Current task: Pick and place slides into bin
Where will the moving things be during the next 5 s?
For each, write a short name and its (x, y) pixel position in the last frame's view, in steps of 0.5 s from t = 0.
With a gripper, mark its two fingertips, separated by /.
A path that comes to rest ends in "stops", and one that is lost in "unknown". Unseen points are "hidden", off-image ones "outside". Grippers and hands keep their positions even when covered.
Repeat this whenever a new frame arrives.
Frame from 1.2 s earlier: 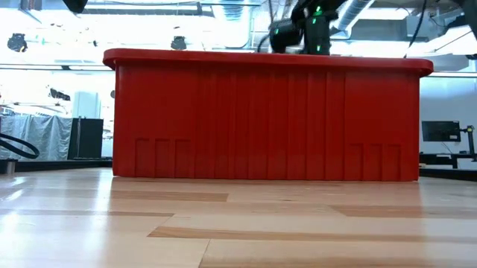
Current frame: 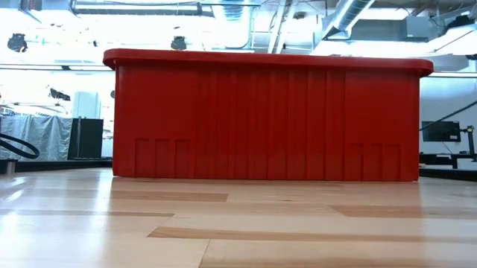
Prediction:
robot's right gripper: outside outside outside outside outside outside (425, 9)/(415, 18) (424, 18)/(415, 26) (425, 20)/(415, 28) outside/(435, 7) outside

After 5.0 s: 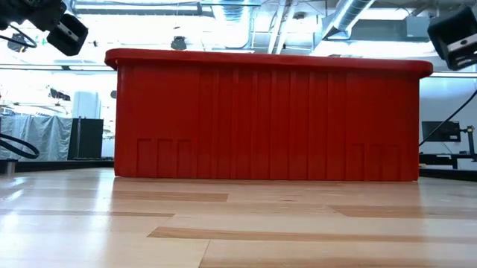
robot's left gripper: outside (66, 2)/outside outside outside (23, 25)/outside (37, 33)/(15, 19) stops

